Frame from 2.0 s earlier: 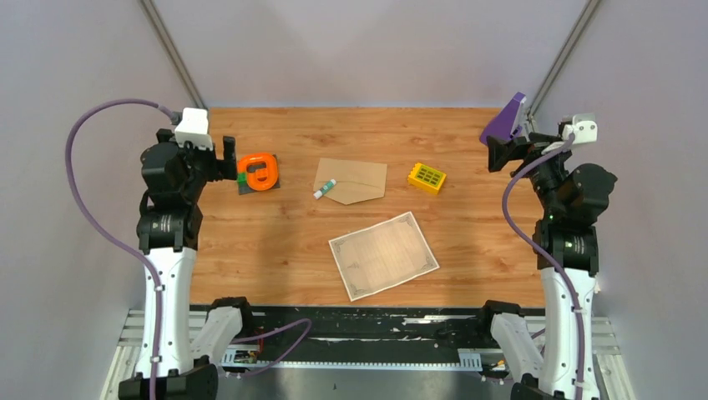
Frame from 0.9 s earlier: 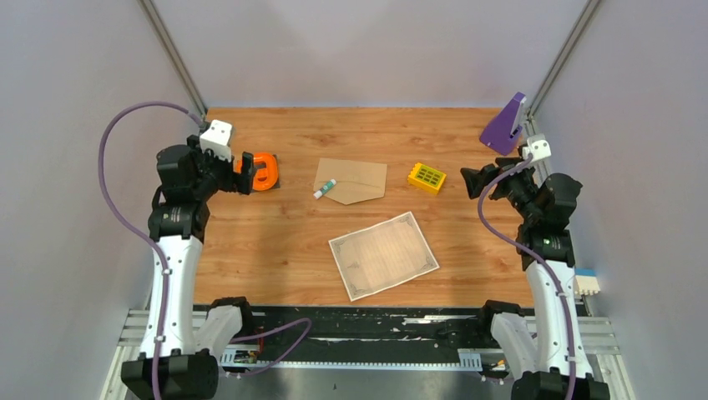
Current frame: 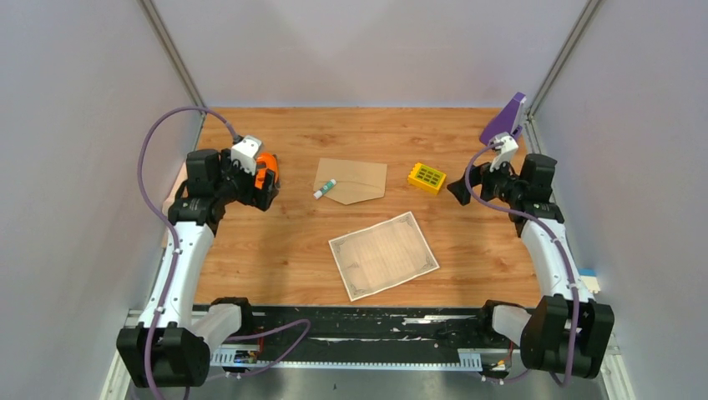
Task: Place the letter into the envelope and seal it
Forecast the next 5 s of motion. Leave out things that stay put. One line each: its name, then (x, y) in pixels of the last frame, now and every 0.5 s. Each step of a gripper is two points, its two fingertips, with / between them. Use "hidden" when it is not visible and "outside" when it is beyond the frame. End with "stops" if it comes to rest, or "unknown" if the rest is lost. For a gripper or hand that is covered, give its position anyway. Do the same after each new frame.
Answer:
cream letter sheet: (384, 256) (384, 256) (384, 256) (384, 256) (384, 256) (381, 258) (377, 262) (379, 257) (386, 244) (399, 233) (414, 223)
robot's left gripper: (250, 177)/(277, 191) (256, 178)/(283, 193) (257, 179)/(283, 194) (258, 180)/(284, 195) (259, 180)/(285, 196) (259, 180)/(285, 196) (259, 180)/(285, 196) (259, 180)/(285, 196) (263, 180)/(288, 196) (297, 153)/(315, 180) (353, 156)/(358, 185)
robot's right gripper: (448, 186)/(473, 176) (437, 196)/(459, 188) (423, 205)/(442, 196) (408, 221)/(424, 212) (405, 228)/(421, 220) (403, 231)/(417, 224) (401, 232)/(411, 226) (406, 232)/(406, 232) (410, 212)/(410, 212) (416, 189)/(416, 189) (419, 176)/(420, 175)

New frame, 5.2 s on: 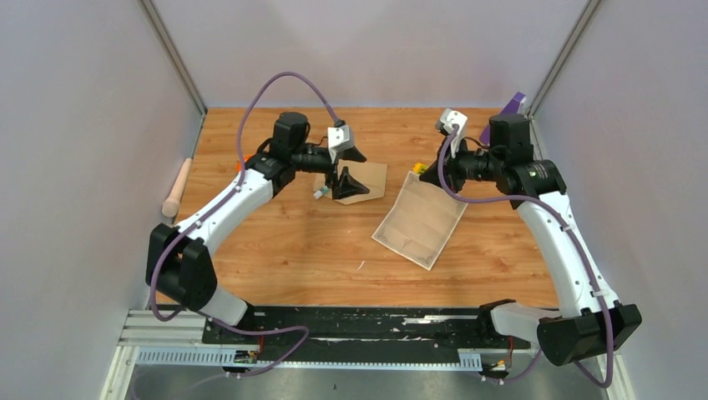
cream letter sheet: (419, 220) (419, 220) (419, 220) (416, 220) (416, 214) (429, 180) (424, 178) (411, 185) (411, 183) (408, 183) (400, 191)
robot's left gripper: (365, 161)/(369, 190) (359, 188)/(361, 216) (359, 184)/(362, 214) (360, 183)/(363, 213) (361, 185)/(363, 214) (364, 184)/(367, 211) (377, 170)/(377, 195) (379, 171)/(379, 194) (382, 189)/(379, 198) (382, 193)/(382, 193) (383, 187)/(383, 187)
robot's right gripper: (420, 178)/(420, 177) (441, 198)/(462, 187) (451, 201)/(471, 205) (449, 204)/(458, 208) (450, 204)/(450, 205) (450, 175)/(450, 175) (452, 178)/(452, 178) (447, 184)/(447, 183) (447, 181)/(447, 181) (447, 178)/(447, 178) (443, 189)/(446, 178)

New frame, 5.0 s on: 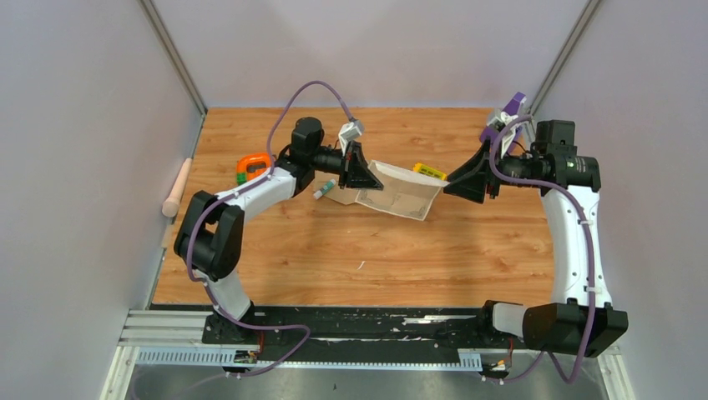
cream letter sheet: (400, 190) (396, 198) (387, 206) (380, 229) (380, 236) (383, 238) stops
robot's left gripper: (383, 187)/(383, 187) (383, 186)/(383, 186) (374, 195)/(374, 195) (369, 219)/(369, 219) (374, 224)/(374, 224) (374, 223)/(374, 223) (375, 214)/(371, 229) (331, 154)/(335, 178) (369, 159)/(369, 191) (385, 184)/(385, 207) (385, 199)/(383, 212)
robot's right gripper: (444, 189)/(446, 178) (430, 202)/(431, 189) (427, 202)/(428, 186) (403, 226)/(404, 212) (402, 233)/(402, 223) (401, 237)/(401, 231) stops

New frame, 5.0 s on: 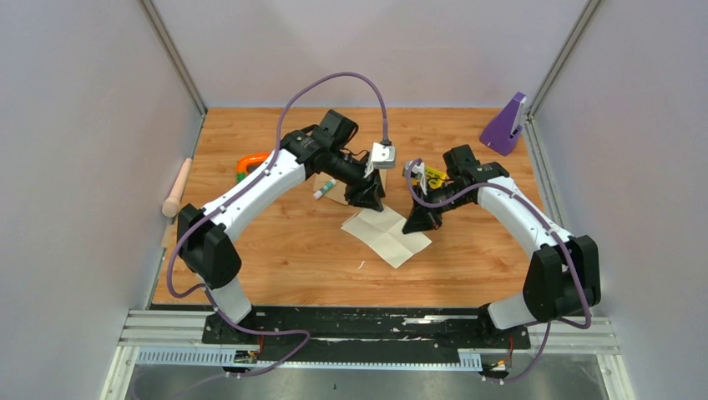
cream letter sheet: (386, 235) (388, 233) (391, 219) (392, 207) (394, 207) (391, 223) stops
robot's left gripper: (385, 198)/(384, 211) (385, 210)/(385, 210) (380, 194)/(380, 194) (379, 194)/(379, 194) (367, 158)/(374, 187) (394, 180)/(395, 211) (397, 202)/(397, 208) (393, 208)/(392, 210) (382, 207)/(382, 208) (363, 198)/(363, 198) (354, 173)/(354, 204)
robot's right gripper: (402, 232)/(402, 231) (402, 234)/(403, 227) (417, 218)/(425, 197) (420, 203)/(420, 202) (420, 208)/(420, 207) (414, 220)/(414, 219) stops

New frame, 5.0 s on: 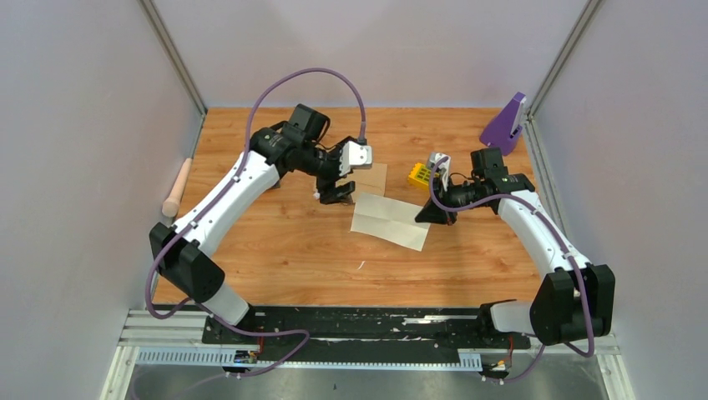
robot's left gripper: (353, 174)/(353, 202) (379, 178)/(377, 208) (379, 202)/(379, 203) (378, 205)/(378, 205) (382, 212)/(382, 212) (383, 215)/(383, 215) (382, 214)/(382, 214) (375, 205)/(375, 205) (369, 198)/(369, 198) (370, 199)/(370, 199) (377, 209)/(377, 209)
robot's right gripper: (415, 219)/(415, 219) (415, 219)/(415, 219) (416, 218)/(416, 218) (412, 221)/(416, 204) (402, 213)/(406, 199) (402, 212)/(404, 205) (405, 212)/(406, 209) (415, 210)/(415, 208) (424, 206)/(425, 204) (424, 211)/(432, 192) (404, 223)/(410, 205)

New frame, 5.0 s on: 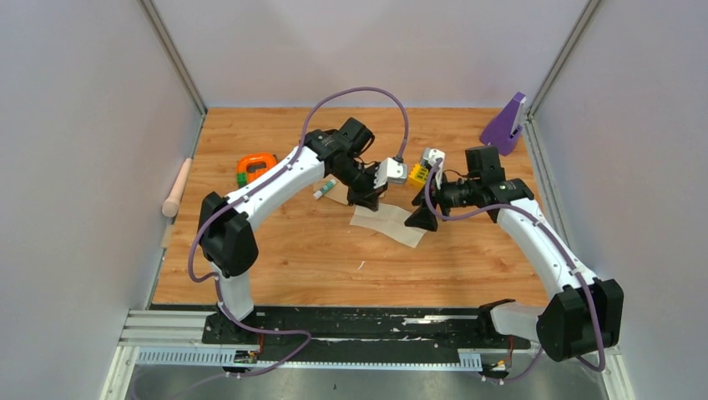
cream letter sheet: (389, 223) (388, 221) (387, 221) (391, 220) (391, 215) (393, 211) (396, 211) (401, 213) (405, 211) (403, 211) (399, 208)
robot's left gripper: (377, 210)/(377, 210) (377, 209)/(377, 209) (376, 209)/(376, 209) (374, 186)/(372, 212) (333, 136)/(345, 161) (368, 170)/(372, 193) (378, 185)/(378, 209) (387, 196)/(386, 220) (391, 207)/(390, 217) (390, 213)/(390, 213) (382, 209)/(382, 209)
robot's right gripper: (405, 223)/(410, 204) (406, 221)/(410, 210) (406, 220)/(407, 220) (411, 217)/(411, 216) (414, 213)/(414, 212) (414, 211)/(414, 210) (414, 204)/(414, 204) (411, 204)/(411, 204) (412, 205)/(412, 204) (411, 208)/(416, 196) (420, 204)/(430, 185)

